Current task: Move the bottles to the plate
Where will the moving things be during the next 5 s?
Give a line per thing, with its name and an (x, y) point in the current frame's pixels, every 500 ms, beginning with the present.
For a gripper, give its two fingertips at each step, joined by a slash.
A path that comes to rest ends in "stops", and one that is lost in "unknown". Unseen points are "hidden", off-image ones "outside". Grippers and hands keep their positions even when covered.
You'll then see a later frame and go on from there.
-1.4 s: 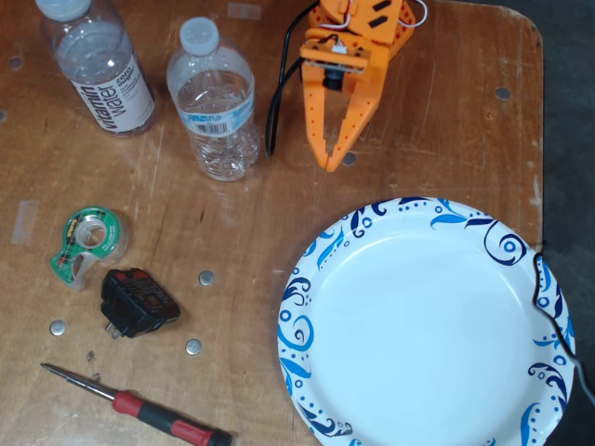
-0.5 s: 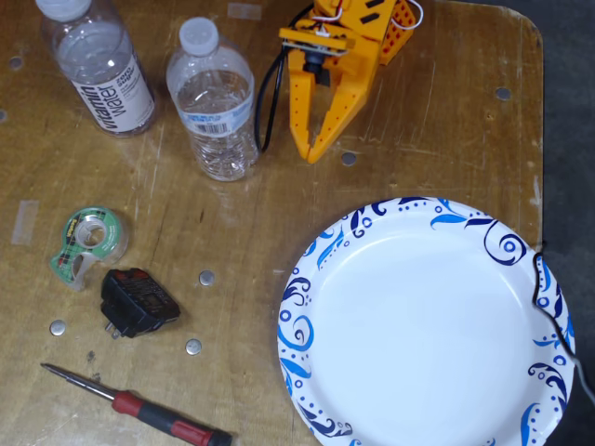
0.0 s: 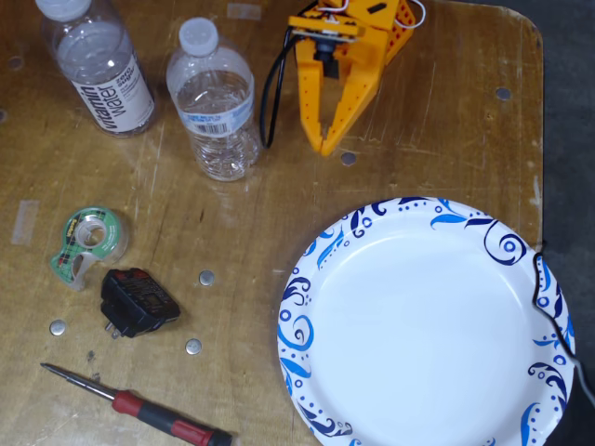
clear water bottle with blue label: (215, 105) (215, 105) (215, 105) (215, 105) (214, 109) (212, 107) (212, 106) (212, 106) (212, 106) (220, 107) (230, 103)
gripper: (321, 141)/(320, 141) outside outside outside (229, 14)/(199, 3) (217, 4)/outside (207, 24)/(178, 11) (206, 39)/(174, 24) (207, 52)/(173, 39) (202, 57)/(175, 47) (196, 49)/(183, 44)

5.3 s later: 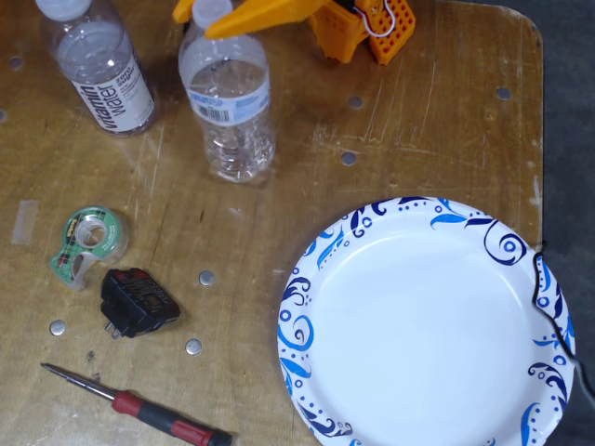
clear water bottle with blue label: (228, 95) (338, 164) (449, 234) (526, 269) (521, 284) (504, 277) (500, 272) stops
gripper: (205, 10)/(190, 6) (329, 62)/(306, 65) (502, 224)/(475, 231) outside outside/(583, 306) (574, 265)/(552, 275) (573, 259)/(551, 269) outside/(547, 280) outside/(550, 137) (277, 10)/(213, 9) outside

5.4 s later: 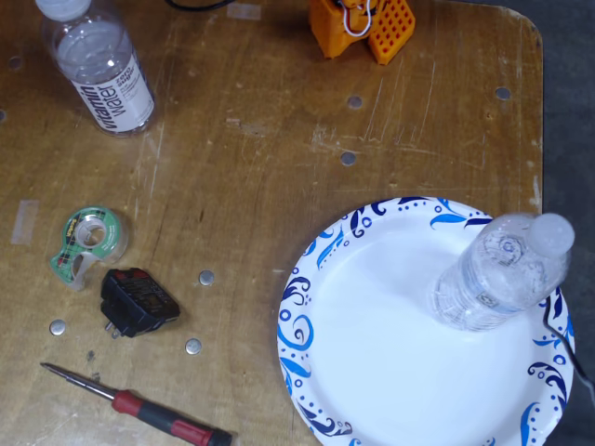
vitamin water bottle: (98, 63) (98, 63) (98, 63) (98, 63) (98, 63) (98, 63) (98, 64) (98, 64) (98, 65) (97, 59) (86, 70)
gripper: outside outside (76, 4)/outside (54, 19)/outside (49, 14)/outside (43, 19)/outside (42, 15)/outside (40, 16)/outside (38, 16)/outside outside (29, 2)/outside

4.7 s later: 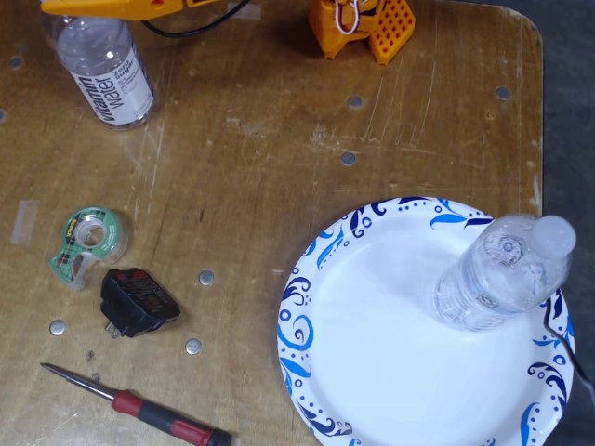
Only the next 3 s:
vitamin water bottle: (97, 55) (79, 81) (152, 161) (275, 226) (370, 280) (372, 272) (379, 285)
gripper: outside (22, 0)/outside (135, 151)/(97, 144) (408, 322)/(355, 325) (408, 299)/(361, 302) (402, 274)/(358, 277) (408, 284)/(366, 291)

